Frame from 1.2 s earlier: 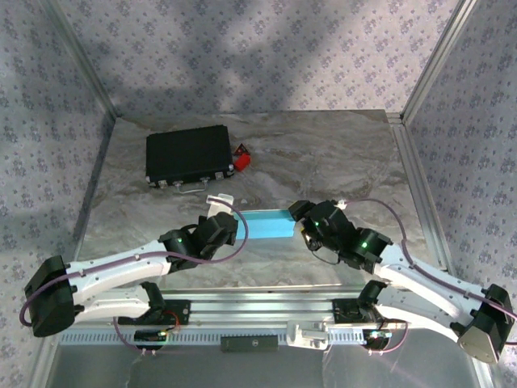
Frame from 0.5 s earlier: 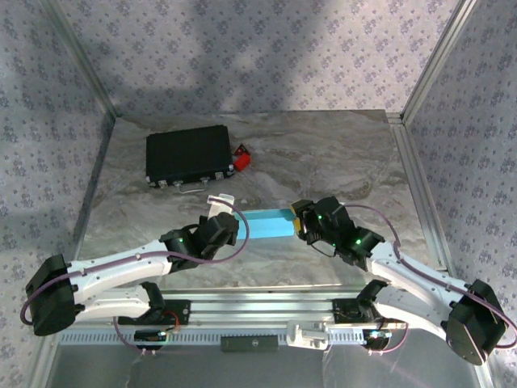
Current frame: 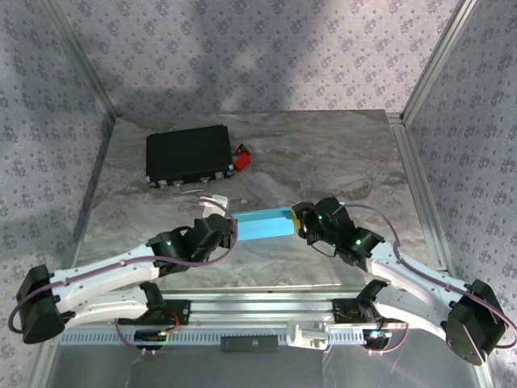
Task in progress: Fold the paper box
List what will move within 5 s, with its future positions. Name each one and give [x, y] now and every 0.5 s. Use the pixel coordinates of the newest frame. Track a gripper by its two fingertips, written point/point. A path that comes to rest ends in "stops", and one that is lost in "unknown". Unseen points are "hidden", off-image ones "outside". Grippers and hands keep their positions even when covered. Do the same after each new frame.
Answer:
robot's left gripper: [223, 218]/[233, 220] [209, 209]/[222, 203] [223, 219]/[230, 212] [226, 219]/[230, 215] [226, 221]/[229, 216] stops

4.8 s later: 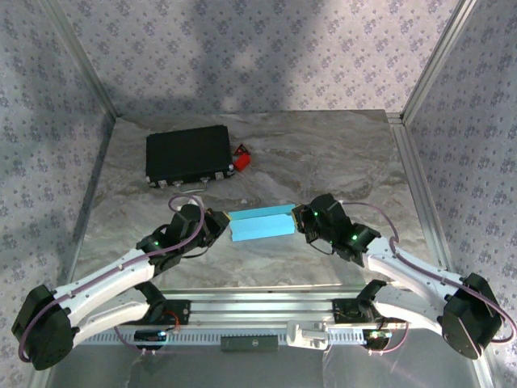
light blue paper box: [262, 222] [263, 224] [263, 222] [263, 222] [263, 221] [267, 229] [268, 233] [258, 226] stops
robot's left gripper: [228, 221]/[229, 220] [222, 229]/[230, 220] [220, 231]/[230, 222] [222, 230]/[231, 221] [224, 230]/[232, 223] [225, 231]/[233, 224] [217, 230]/[225, 222] [216, 232]/[225, 225] [193, 216]/[217, 207] [139, 217]/[169, 207] [151, 200]/[179, 200]
robot's right gripper: [294, 213]/[294, 216] [295, 215]/[302, 230] [271, 210]/[280, 231] [268, 209]/[273, 227] [265, 205]/[272, 228] [262, 209]/[268, 226] [275, 224]/[281, 238] [263, 208]/[269, 230] [298, 203]/[320, 222] [359, 207]/[390, 219] [379, 209]/[407, 224]

